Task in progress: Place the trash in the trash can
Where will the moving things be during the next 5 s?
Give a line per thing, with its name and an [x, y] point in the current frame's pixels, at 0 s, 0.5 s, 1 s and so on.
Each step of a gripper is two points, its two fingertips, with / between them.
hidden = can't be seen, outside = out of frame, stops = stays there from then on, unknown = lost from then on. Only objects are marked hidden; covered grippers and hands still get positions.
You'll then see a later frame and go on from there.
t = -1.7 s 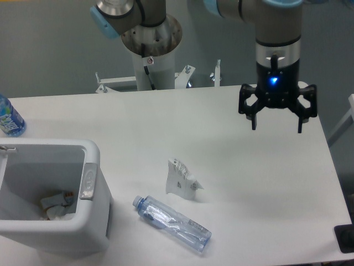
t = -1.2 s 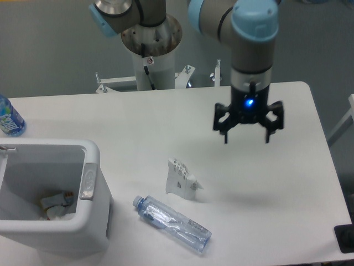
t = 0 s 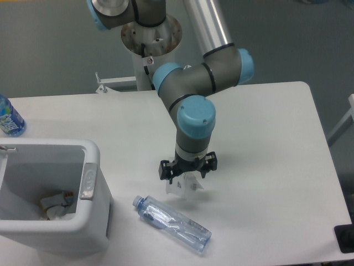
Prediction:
crumpled white wrapper: [182, 180] [185, 182] [190, 181] [214, 177] [215, 173] [154, 169] [83, 173] [57, 195] [46, 205] stops
gripper: [203, 176]/[173, 181] [196, 174]/[175, 178] [192, 175]/[186, 177] [215, 166]/[208, 168] [227, 172]/[218, 174] [161, 165]/[150, 164] [77, 164]/[63, 161] [67, 168]/[20, 155] [68, 170]/[19, 157] [149, 185]/[106, 194] [206, 194]/[177, 214]

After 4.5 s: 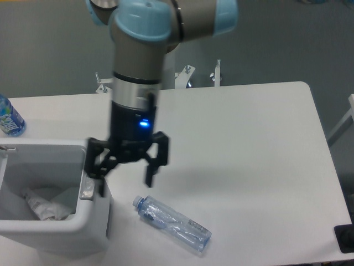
clear plastic bottle: [173, 224] [173, 224] [173, 224] [173, 224] [173, 224] [173, 224] [174, 222] [176, 219] [176, 217] [180, 218] [192, 215]
gripper: [149, 185]/[106, 194] [206, 194]/[177, 214] [220, 219]/[196, 241] [219, 228]/[196, 250] [215, 228]/[193, 249] [214, 229]/[192, 250] [210, 230]/[192, 248] [206, 232]/[191, 246] [205, 232]/[191, 245] [209, 234]/[194, 248] [223, 229]/[207, 244]

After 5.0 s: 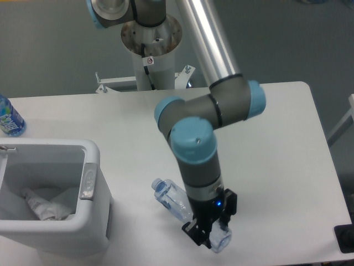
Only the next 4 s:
clear plastic bottle: [192, 215] [218, 209] [216, 186] [146, 191] [76, 196] [39, 207] [61, 188] [69, 181] [69, 181]
gripper: [223, 229]/[207, 244] [260, 223]/[242, 238] [261, 195]/[239, 207] [197, 199]/[168, 208] [107, 209]/[71, 214] [50, 229]/[14, 228] [42, 223]/outside [107, 210]/[50, 206] [206, 191]/[152, 190]

